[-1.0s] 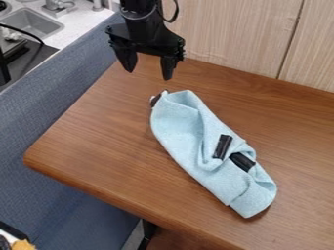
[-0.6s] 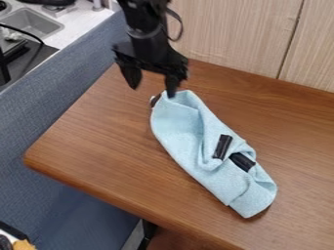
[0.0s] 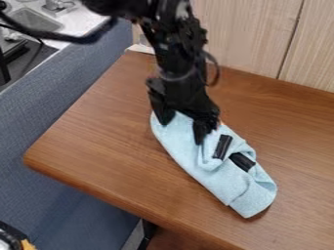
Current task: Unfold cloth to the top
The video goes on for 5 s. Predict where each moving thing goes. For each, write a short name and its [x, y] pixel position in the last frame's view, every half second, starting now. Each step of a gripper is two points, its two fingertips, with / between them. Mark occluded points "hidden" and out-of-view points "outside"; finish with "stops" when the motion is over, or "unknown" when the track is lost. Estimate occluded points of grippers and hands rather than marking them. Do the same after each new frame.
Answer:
light blue cloth: [211, 153] [211, 153] [211, 153] [211, 153] [212, 152] [214, 149] [219, 145] [220, 145] stops
black robot gripper: [164, 125]/[199, 145] [169, 150]/[199, 171] [180, 159]/[200, 174] [191, 168]/[201, 176] [196, 150]/[202, 154] [212, 110]/[219, 113] [242, 98]/[248, 101] [249, 107]/[258, 112] [257, 116]/[267, 123] [249, 103]/[272, 116] [244, 95]/[275, 112]

